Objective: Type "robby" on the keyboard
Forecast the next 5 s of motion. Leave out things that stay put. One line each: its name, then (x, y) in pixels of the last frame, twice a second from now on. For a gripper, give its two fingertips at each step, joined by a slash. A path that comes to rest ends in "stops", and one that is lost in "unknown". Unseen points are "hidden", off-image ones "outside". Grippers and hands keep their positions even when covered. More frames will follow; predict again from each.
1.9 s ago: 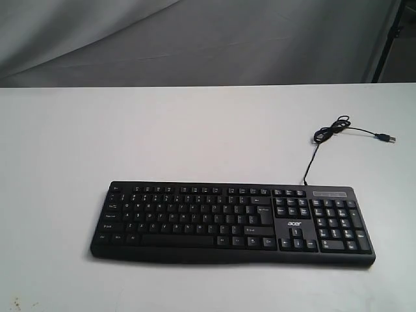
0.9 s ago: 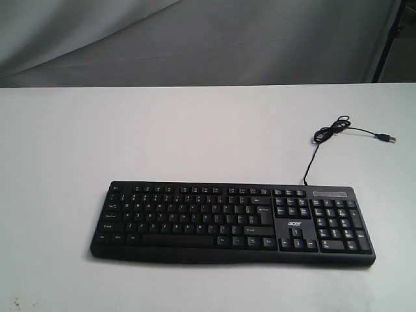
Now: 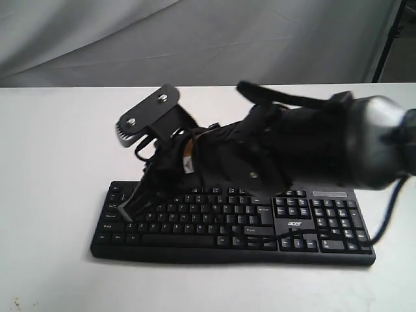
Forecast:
robot's right gripper: (151, 170)/(151, 170) (150, 191)/(150, 191) (154, 193)/(154, 193) (158, 197)/(158, 197) (157, 197)/(157, 197) (158, 198)/(158, 198) (200, 191)/(200, 191) (211, 193)/(211, 193) (216, 198)/(216, 198) (216, 197)/(216, 197) (186, 205)/(186, 205)

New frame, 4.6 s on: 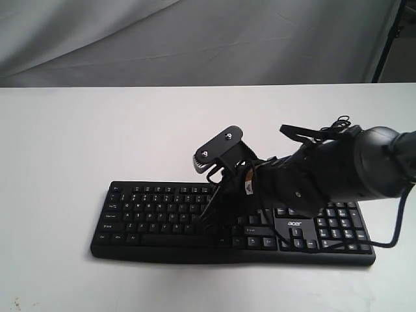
robot's right gripper: (216, 194)/(216, 194) (178, 208)/(178, 208) (174, 216)/(174, 216) (175, 217)/(175, 217) (174, 218)/(174, 218) (174, 219)/(174, 219) (174, 219)/(174, 219) (159, 195)/(159, 195) (166, 194)/(166, 194) (179, 200)/(179, 200) (178, 201)/(178, 201)

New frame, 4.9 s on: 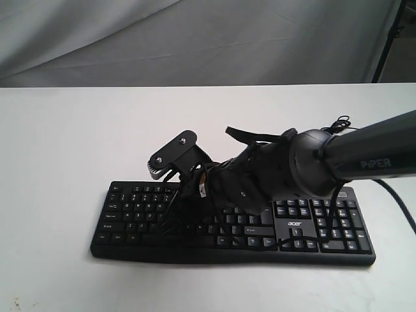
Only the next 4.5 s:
robot's right gripper: (178, 200)/(178, 200) (184, 192)/(184, 192) (235, 202)/(235, 202) (258, 197)/(258, 197) outside outside outside stops

